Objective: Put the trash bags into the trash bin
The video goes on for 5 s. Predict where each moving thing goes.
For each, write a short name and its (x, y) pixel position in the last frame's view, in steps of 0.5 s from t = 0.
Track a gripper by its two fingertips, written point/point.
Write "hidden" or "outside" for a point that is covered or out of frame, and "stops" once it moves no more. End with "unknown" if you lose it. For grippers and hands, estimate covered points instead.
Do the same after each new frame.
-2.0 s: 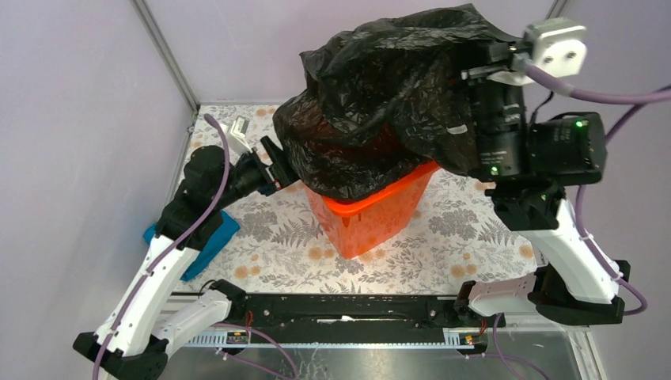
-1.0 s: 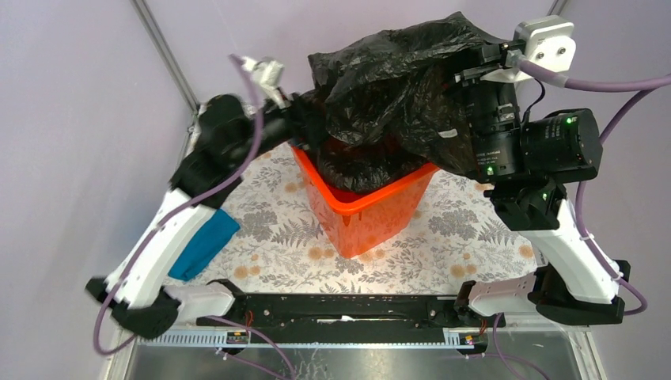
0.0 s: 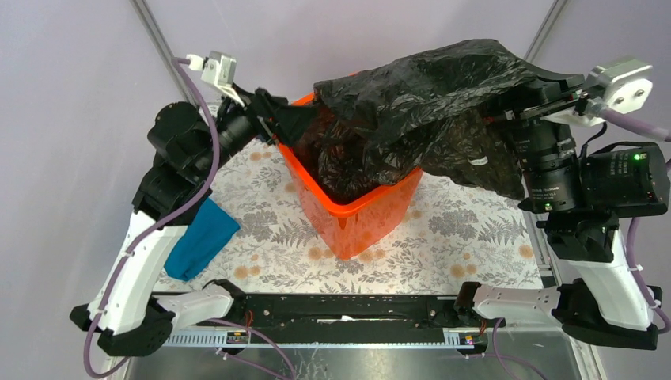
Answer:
black trash bag: (419, 120) (379, 131) (366, 130) (359, 126) (364, 140) (368, 151) (364, 154) (359, 151) (355, 144) (352, 140) (352, 138)
robot's left gripper: (287, 98)/(314, 106) (339, 64)/(360, 65) (315, 82)/(338, 79) (234, 96)/(263, 101) (274, 124)/(300, 120) (277, 119)/(286, 118) (268, 108)/(268, 108) (258, 103)/(258, 103) (258, 103)/(258, 103) (224, 116)/(257, 113) (248, 126)/(278, 119)
robot's right gripper: (483, 43)/(483, 43) (390, 74)/(390, 74) (364, 63)/(364, 63) (358, 68)/(358, 68) (349, 93)/(349, 93) (352, 101)/(352, 101) (366, 135)/(393, 109) (367, 139)/(388, 109) (370, 106)/(370, 106) (379, 80)/(379, 80) (380, 78)/(380, 78)

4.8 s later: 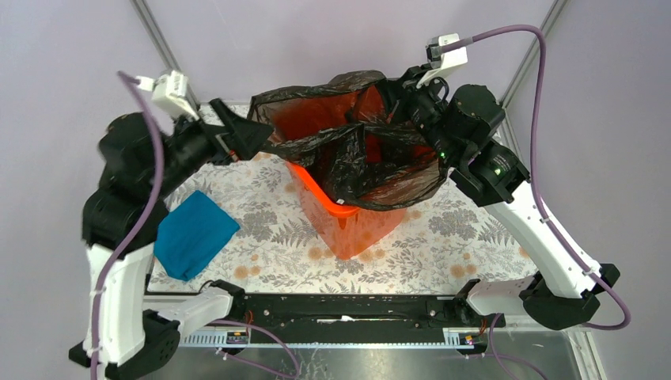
black trash bag: (352, 140) (352, 134) (352, 124) (351, 121) (351, 127) (353, 131) (354, 132) (353, 132) (343, 134) (338, 139) (337, 140)
robot's left gripper: (243, 129)/(272, 125) (256, 111)/(263, 109) (258, 96)/(264, 95) (258, 97)/(264, 96) (248, 127)/(272, 122) (200, 120)/(237, 111) (254, 119)/(276, 106) (281, 129)/(284, 124) (278, 177)/(279, 176) (268, 188)/(280, 183) (231, 169)/(259, 157)
robot's right gripper: (378, 80)/(378, 80) (385, 67)/(385, 67) (401, 52)/(405, 51) (399, 62)/(399, 62) (405, 77)/(405, 77) (413, 68)/(413, 68) (415, 73)/(415, 73) (416, 74)/(416, 74) (410, 72)/(410, 72) (399, 85)/(409, 84) (394, 68)/(425, 64)

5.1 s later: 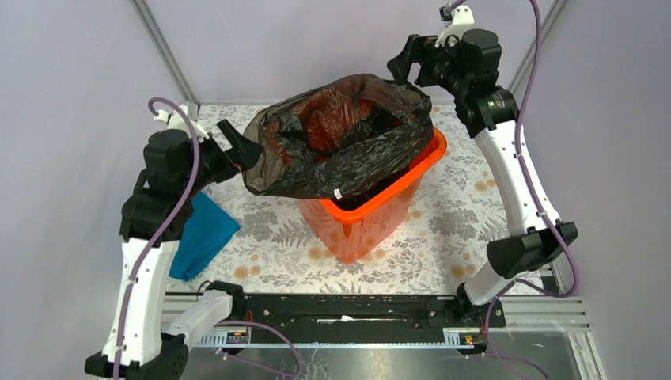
black trash bag: (337, 140) (336, 139) (338, 139) (342, 139) (345, 133) stops
robot's left gripper: (232, 159)/(260, 146) (233, 145)/(257, 133) (217, 146)/(243, 133) (252, 146)/(258, 143) (285, 188)/(286, 187) (300, 193)/(302, 191) (301, 195)/(303, 193) (301, 196)/(303, 193) (301, 196)/(304, 194) (274, 197)/(293, 187) (245, 159)/(265, 159)
robot's right gripper: (389, 64)/(420, 60) (388, 72)/(410, 73) (390, 83)/(390, 83) (389, 86)/(389, 86) (389, 104)/(389, 104) (406, 85)/(432, 90) (389, 94)/(422, 89) (355, 138)/(377, 115) (370, 146)/(370, 146) (373, 145)/(397, 140) (383, 131)/(407, 134)

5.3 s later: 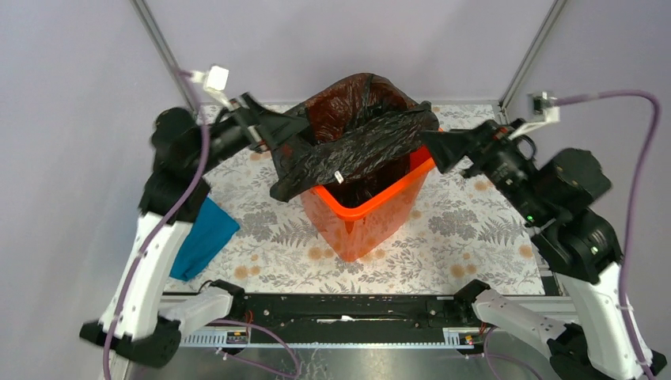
robot's left gripper: (292, 122)/(306, 120) (359, 131)/(375, 130) (403, 159)/(408, 161) (413, 181)/(422, 184) (415, 185)/(424, 190) (410, 184)/(423, 190) (379, 178)/(407, 192) (305, 166)/(336, 178) (325, 178)/(352, 192) (323, 179)/(349, 194) (320, 175)/(351, 194)
robot's right gripper: (421, 131)/(448, 129) (462, 140)/(492, 136) (452, 117)/(491, 122) (411, 107)/(451, 105) (399, 117)/(425, 112) (431, 113)/(436, 112) (439, 119)/(447, 118) (426, 106)/(466, 102) (420, 114)/(442, 110) (435, 114)/(435, 114) (454, 132)/(454, 132)

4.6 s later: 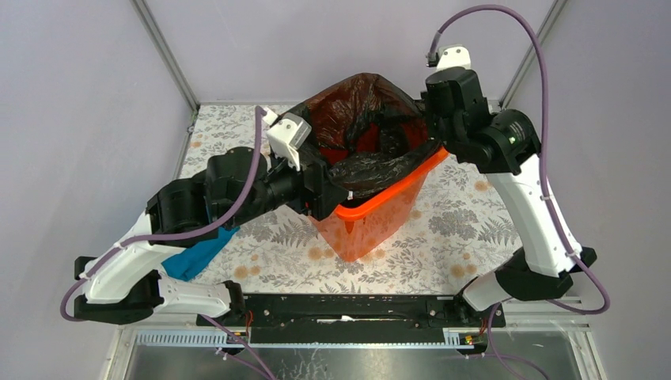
black trash bag: (358, 134) (360, 134) (361, 135) (361, 133) (363, 133) (363, 135) (360, 144) (359, 151) (357, 151) (354, 146) (353, 144)
robot's left gripper: (320, 176)/(347, 191) (327, 179)/(356, 199) (356, 203)/(356, 203) (346, 188)/(369, 210) (359, 170)/(386, 200) (370, 185)/(371, 187) (377, 226)/(377, 226) (374, 243)/(374, 243) (371, 242)/(372, 244) (357, 241)/(359, 243) (344, 237)/(359, 252)
robot's right gripper: (440, 116)/(440, 116) (454, 135)/(455, 135) (462, 140)/(464, 140) (464, 152)/(467, 152) (460, 156)/(460, 156) (460, 155)/(460, 155) (455, 155)/(473, 157) (446, 143)/(482, 147) (436, 159)/(458, 168) (426, 163)/(436, 167) (415, 166)/(428, 169)

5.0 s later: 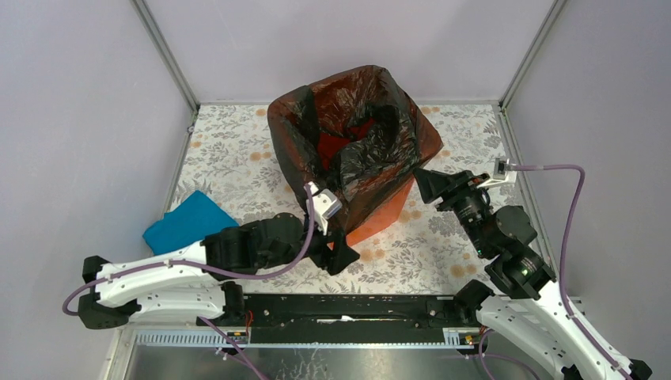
robot's left gripper: (341, 237)/(359, 254) (293, 239)/(310, 258) (289, 231)/(308, 236) (299, 233)/(314, 235) (300, 233)/(315, 234) (299, 232)/(313, 232) stops
robot's right gripper: (414, 168)/(429, 170) (425, 181)/(448, 178) (466, 163)/(491, 176) (468, 124)/(468, 141) (438, 123)/(441, 133) (431, 129)/(432, 132) (432, 128)/(438, 135) (429, 123)/(446, 128) (422, 137)/(436, 137) (431, 133)/(449, 132) (442, 137)/(443, 137)

